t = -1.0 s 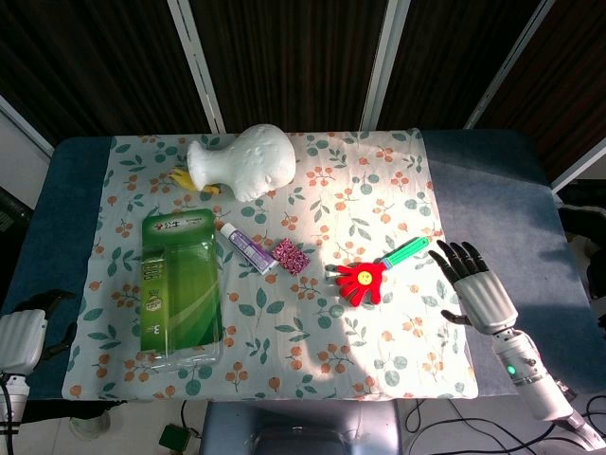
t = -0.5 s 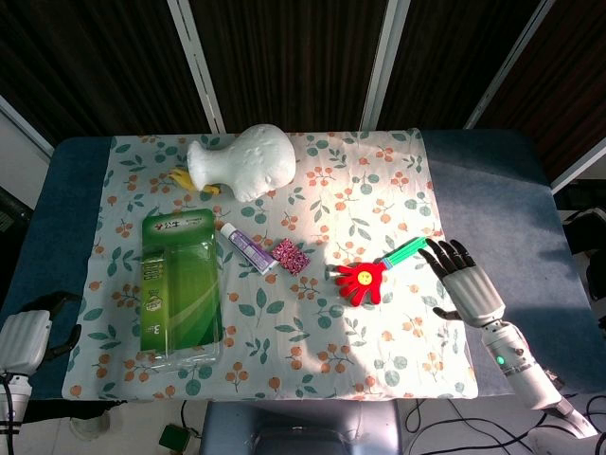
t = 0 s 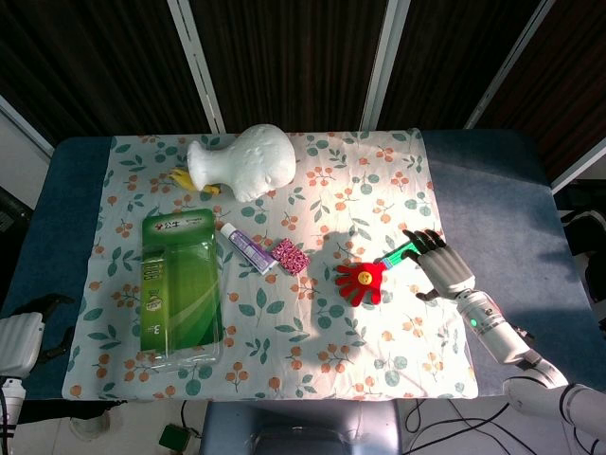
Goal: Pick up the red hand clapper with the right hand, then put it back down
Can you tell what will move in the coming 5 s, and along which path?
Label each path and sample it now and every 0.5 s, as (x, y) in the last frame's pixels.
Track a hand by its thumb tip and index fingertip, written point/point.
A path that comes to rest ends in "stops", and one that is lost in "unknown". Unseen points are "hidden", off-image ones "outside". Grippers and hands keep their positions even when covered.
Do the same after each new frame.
red hand clapper with green handle: (379, 271) (379, 271) (379, 271) (379, 271) (378, 271) (376, 267) (369, 266) (392, 253) (391, 260) (397, 269) (395, 256)
right robot hand: (417, 295)/(401, 256) (396, 281)/(385, 252) (386, 275)/(379, 251) (384, 273)/(379, 258) (382, 274)/(377, 258) (379, 273)/(374, 258) (368, 271)/(366, 257) (395, 264)/(398, 246) (392, 267)/(393, 253) (395, 275)/(394, 260) (397, 268)/(400, 248)

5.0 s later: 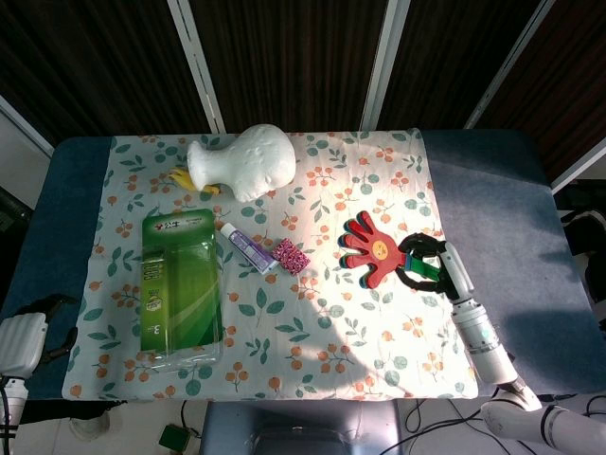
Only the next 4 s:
red hand clapper with green handle: (395, 256) (397, 266) (400, 271) (405, 258) (397, 268) (393, 286) (390, 290) stops
left robot hand: (76, 328)/(77, 301) (74, 318)/(73, 286) (74, 320)/(73, 290) (74, 322)/(75, 294) stops
right robot hand: (397, 268)/(400, 248) (396, 273)/(397, 257) (397, 276)/(397, 262) (408, 271)/(411, 251) (398, 276)/(399, 260) (391, 291)/(389, 278) (388, 296)/(385, 281) (392, 309)/(379, 261) (418, 307)/(404, 248)

